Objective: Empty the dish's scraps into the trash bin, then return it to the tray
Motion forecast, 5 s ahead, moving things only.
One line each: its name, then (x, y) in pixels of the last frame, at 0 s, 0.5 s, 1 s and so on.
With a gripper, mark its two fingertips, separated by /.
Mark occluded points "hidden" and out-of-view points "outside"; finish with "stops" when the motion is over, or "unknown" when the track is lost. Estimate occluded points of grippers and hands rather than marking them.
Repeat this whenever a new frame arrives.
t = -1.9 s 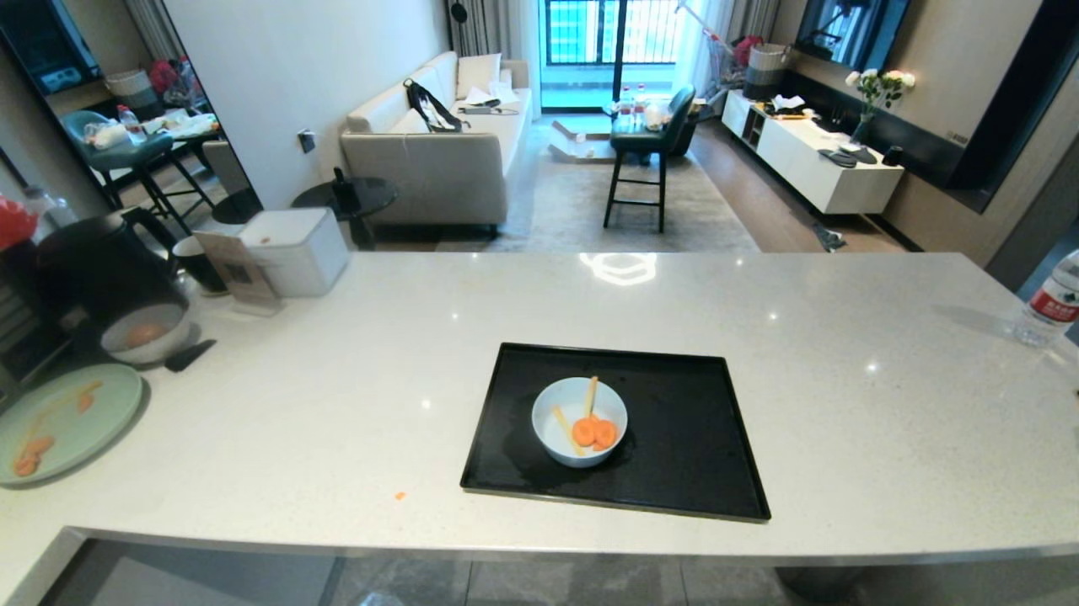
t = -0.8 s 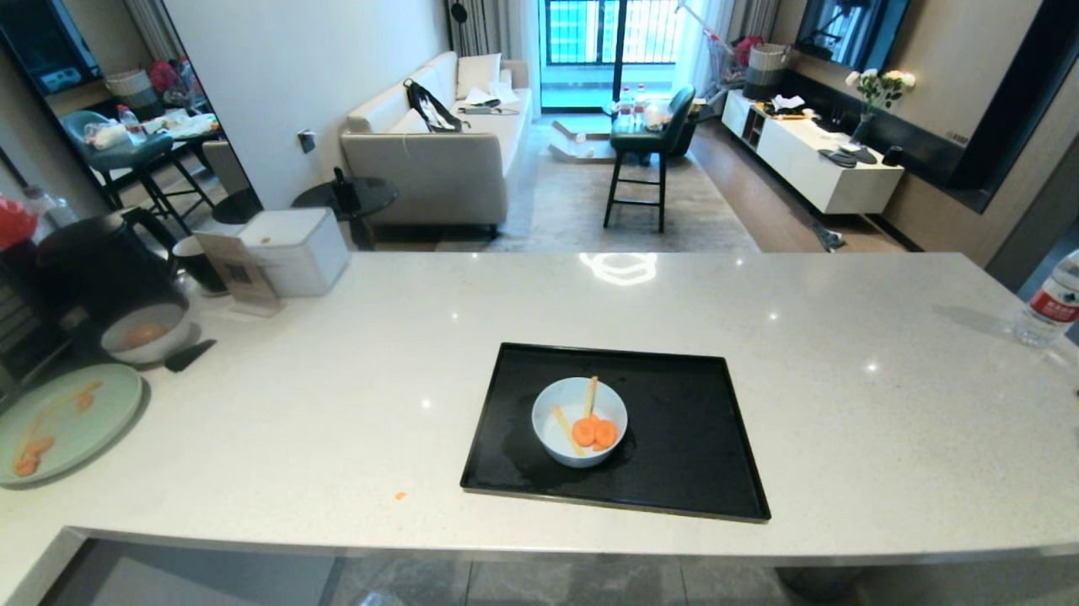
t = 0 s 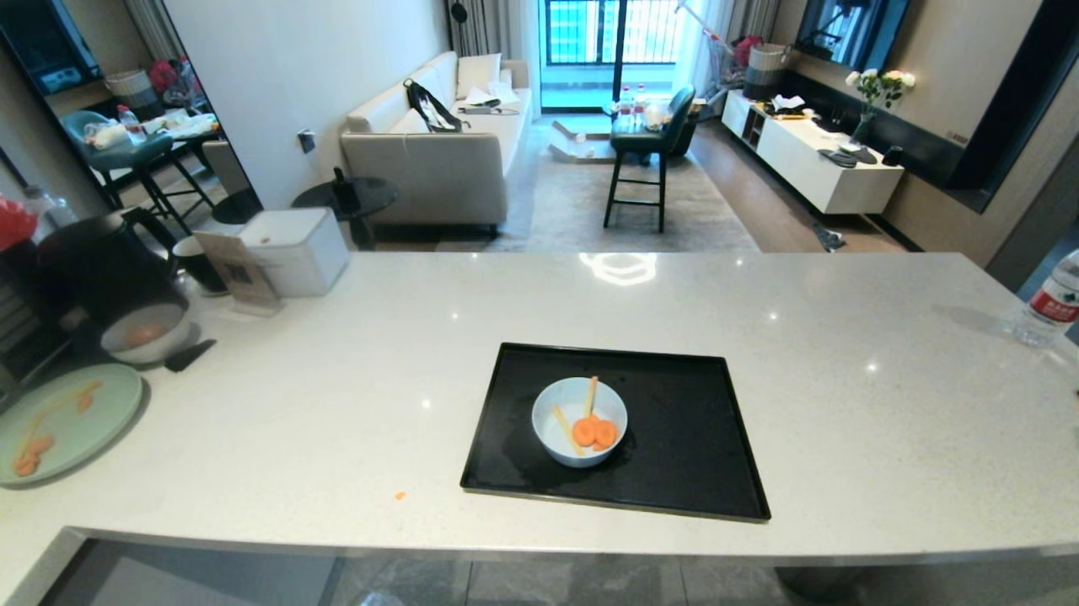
robot's left gripper: outside outside outside outside outside (139, 503)/(142, 505) (362, 324)/(364, 326) (487, 330)/(489, 331) (498, 346)/(499, 348) (486, 363)/(487, 364) (520, 382)/(521, 384)

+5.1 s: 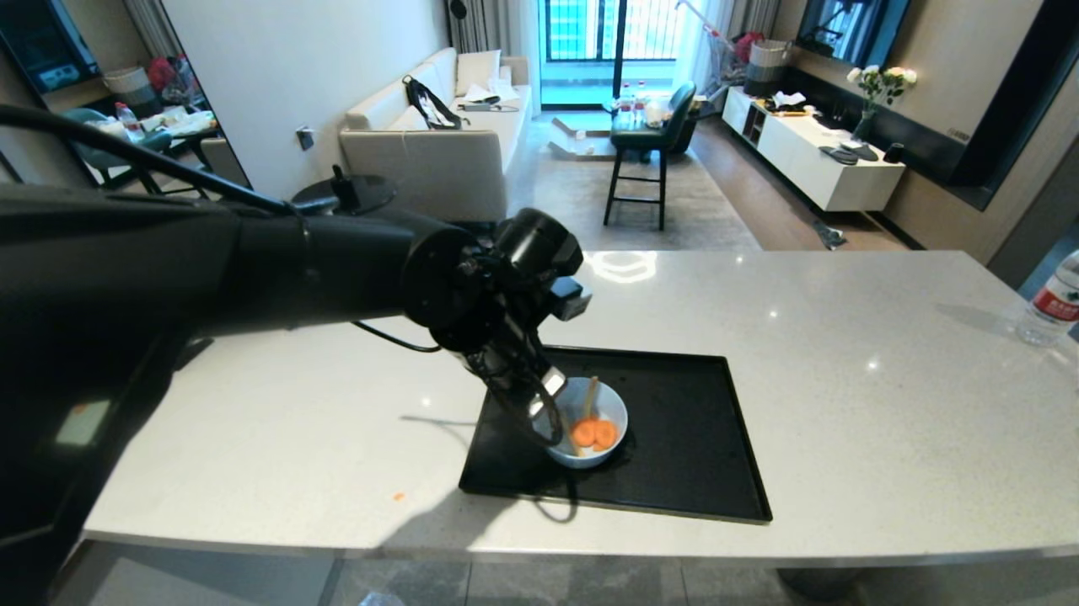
light blue bowl with food scraps: (580, 421) (580, 421) (580, 421) (580, 421) (579, 421) (571, 419) (568, 419) (557, 419) (541, 425) (529, 444) (533, 455)
robot's left gripper: (529, 384)/(531, 385) (526, 378)/(556, 404) (529, 367)/(576, 409) (528, 376)/(579, 422) (507, 370)/(557, 414) (489, 375)/(539, 421) (487, 388)/(537, 435) (495, 398)/(526, 428) (501, 417)/(505, 421) (485, 433)/(489, 437) (493, 441)/(496, 444)

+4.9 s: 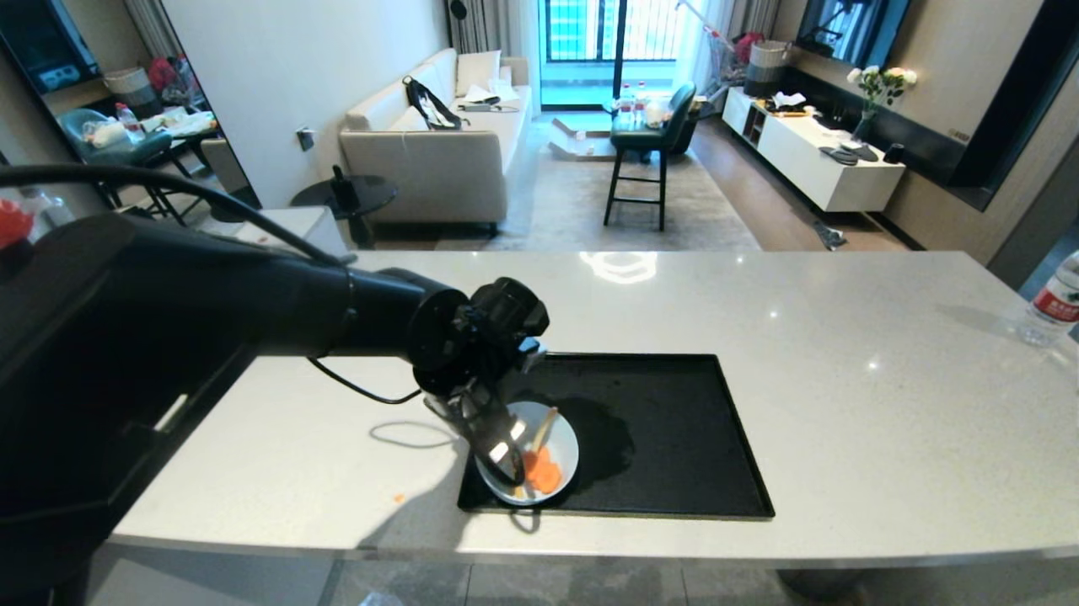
light blue bowl with food scraps: (526, 453) (551, 462) (563, 454) (534, 435) (479, 423) (337, 470) (196, 517) (107, 570) (131, 595) (139, 600) (140, 601)
robot's left gripper: (486, 438)/(490, 442) (516, 440)/(519, 441) (523, 433)/(526, 434) (498, 411)/(501, 413) (429, 403)/(433, 404) (265, 399)/(270, 398) (62, 496)/(68, 495) (26, 604)/(29, 604) outside outside outside

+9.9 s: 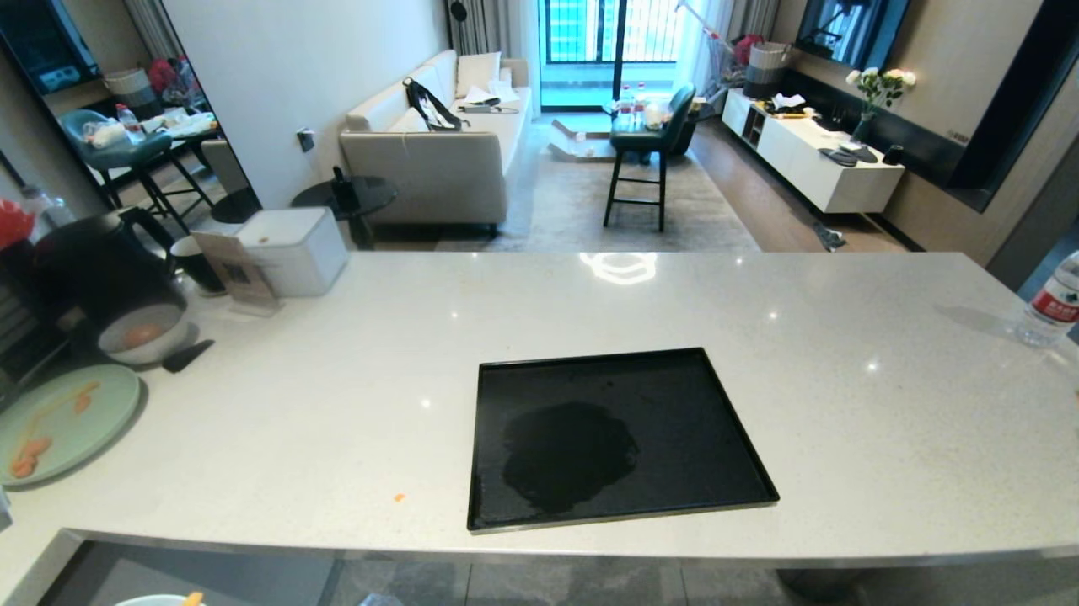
black rectangular tray: (609, 439) (609, 439) (609, 439) (609, 439) (609, 439) (610, 427) (612, 407) (617, 371) (625, 322) (633, 259) (638, 223)

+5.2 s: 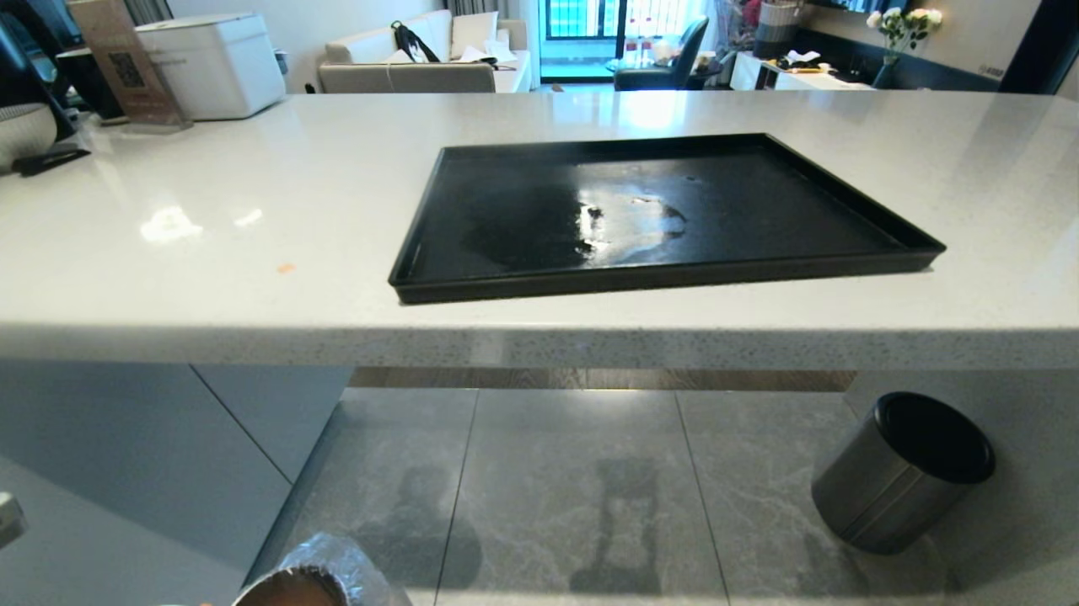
black rectangular tray: (639, 215) (641, 206) (641, 205) (641, 205) (629, 170) (615, 138) (614, 136) (614, 135) (643, 137) (753, 145) (863, 153)

